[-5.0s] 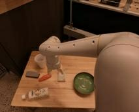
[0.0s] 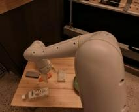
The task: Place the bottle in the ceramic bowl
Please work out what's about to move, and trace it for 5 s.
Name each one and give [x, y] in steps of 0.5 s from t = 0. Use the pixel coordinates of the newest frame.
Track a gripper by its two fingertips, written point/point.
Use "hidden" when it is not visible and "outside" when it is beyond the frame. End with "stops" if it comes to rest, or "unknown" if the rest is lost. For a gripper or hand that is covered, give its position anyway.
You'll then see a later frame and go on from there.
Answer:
robot's right gripper: [46, 82]/[53, 71] [45, 82]/[52, 71] [45, 83]/[51, 71] [44, 85]/[49, 72] [43, 86]/[47, 74] [42, 89]/[44, 75] [41, 90]/[43, 77] [40, 92]/[40, 79] [40, 94]/[38, 80] [39, 95]/[37, 82] [39, 96]/[37, 83]

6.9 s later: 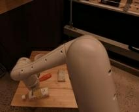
robot's right gripper: [39, 98]/[35, 86] [39, 98]/[35, 86] [39, 99]/[35, 87] [38, 99]/[34, 87] [38, 100]/[33, 87] [39, 100]/[35, 88] [41, 99]/[37, 87] [42, 99]/[39, 86] [43, 99]/[39, 86] [44, 98]/[41, 87] [43, 91]/[42, 89]

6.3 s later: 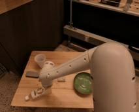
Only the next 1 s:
robot's right gripper: [47, 94]/[42, 81] [48, 95]/[42, 80] [47, 92]/[45, 86]

